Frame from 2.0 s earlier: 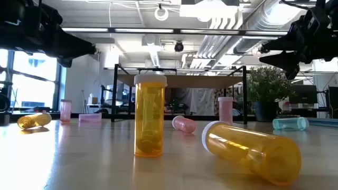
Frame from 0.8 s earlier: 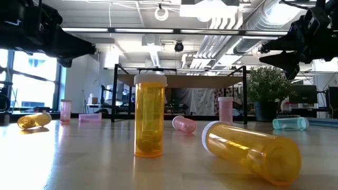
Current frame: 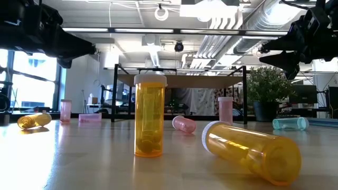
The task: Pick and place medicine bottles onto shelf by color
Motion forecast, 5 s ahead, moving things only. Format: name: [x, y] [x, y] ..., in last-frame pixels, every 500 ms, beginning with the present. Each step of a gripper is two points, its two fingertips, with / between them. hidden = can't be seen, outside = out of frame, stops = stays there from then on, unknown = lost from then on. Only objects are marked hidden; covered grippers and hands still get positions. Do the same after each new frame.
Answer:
robot's left gripper: [95, 50]/[93, 46] [95, 45]/[94, 41] [94, 62]/[94, 57] [96, 47]/[97, 36] [86, 32]/[87, 24] [75, 59]/[73, 56] [70, 73]/[68, 70] [68, 83]/[69, 79] [68, 92]/[69, 88] [66, 99]/[68, 97] [63, 105]/[65, 104]

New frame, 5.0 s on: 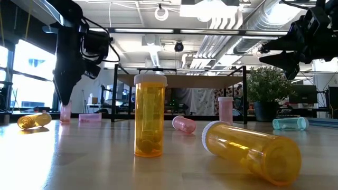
pink pill bottle: [66, 111] [66, 111] [66, 111] [65, 111] [69, 92] [83, 69] [110, 43] [132, 46] [137, 59] [139, 66] [138, 70]
robot's left gripper: [63, 105]/[65, 104] [62, 107]/[64, 107] [63, 107]/[64, 106] [63, 106]/[63, 105] [66, 91]/[67, 89] [76, 59]/[77, 56] [104, 34]/[106, 29] [132, 45]/[134, 42] [135, 60]/[138, 58] [135, 67]/[138, 66] [134, 68]/[138, 67]

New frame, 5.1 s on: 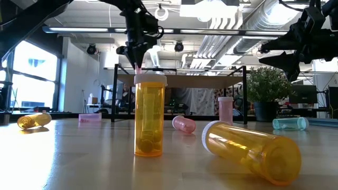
robot's left gripper: [134, 68]/[138, 67] [135, 71]/[139, 70] [136, 72]/[141, 71] [135, 70]/[141, 69] [133, 54]/[139, 52] [143, 16]/[147, 11] [153, 8]/outside [146, 2]/outside [130, 5]/outside outside [120, 1]/outside
robot's right gripper: [261, 50]/[259, 61] [261, 50]/[259, 62] [261, 50]/[259, 62] [261, 50]/[259, 62] [261, 33]/[259, 46] [260, 4]/[257, 17] outside/[245, 4] outside/[218, 3] outside/[188, 6] [162, 23]/[164, 42] [150, 70]/[152, 82]

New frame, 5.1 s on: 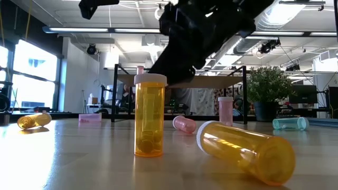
teal pill bottle: hidden hidden hidden hidden hidden hidden [189, 38] [204, 56] [217, 71] stops
robot's left gripper: [120, 2]/outside [120, 2]/outside [119, 3]/outside [119, 5]/outside [119, 4]/outside outside [122, 5]/outside [121, 10]/[123, 2] [121, 12]/[123, 4] stops
robot's right gripper: [150, 79]/[152, 90] [145, 95]/[149, 102] [146, 97]/[148, 101] [148, 99]/[149, 101] [147, 97]/[148, 99] [152, 36]/[155, 41] [190, 32]/[193, 34] [213, 55]/[217, 56] [213, 68]/[217, 69] stops

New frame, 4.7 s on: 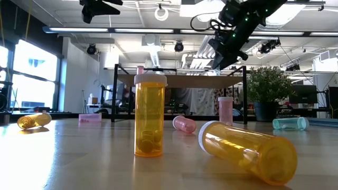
amber pill bottle: [34, 121] [34, 121] [34, 121] [34, 121] [34, 121] [34, 121] [34, 121] [33, 121] [31, 121] [59, 95] [94, 62]
robot's left gripper: [120, 12]/[123, 5] [118, 19]/[121, 12] [105, 35]/[108, 26] [70, 48]/[77, 38] [41, 51]/[55, 43] [31, 71]/[50, 68] [27, 99]/[49, 96] [19, 118]/[41, 117] [13, 127]/[36, 127] [20, 127]/[30, 127] [68, 92]/[77, 88]
robot's right gripper: [213, 69]/[218, 71] [210, 60]/[217, 62] [211, 41]/[218, 43] [217, 30]/[224, 33] [217, 26]/[223, 30] [216, 26]/[222, 29] [216, 26]/[222, 29] [216, 26]/[222, 29] [216, 26]/[222, 29] [217, 27]/[222, 29] [210, 15]/[214, 23]

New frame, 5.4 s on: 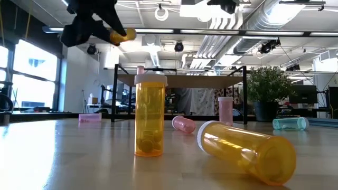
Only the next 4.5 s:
amber pill bottle: [123, 36] [147, 8] hidden hidden hidden hidden hidden [174, 10] [169, 33] [165, 56]
robot's left gripper: [121, 44]/[126, 37] [151, 15]/[153, 7] outside outside outside outside [158, 3]/outside [144, 25]/[148, 14] [137, 38]/[142, 28] [136, 40]/[141, 30]
robot's right gripper: outside/[207, 3] outside outside outside outside outside outside [173, 7]/[174, 10] [175, 33]/[177, 36] [162, 55]/[164, 57]

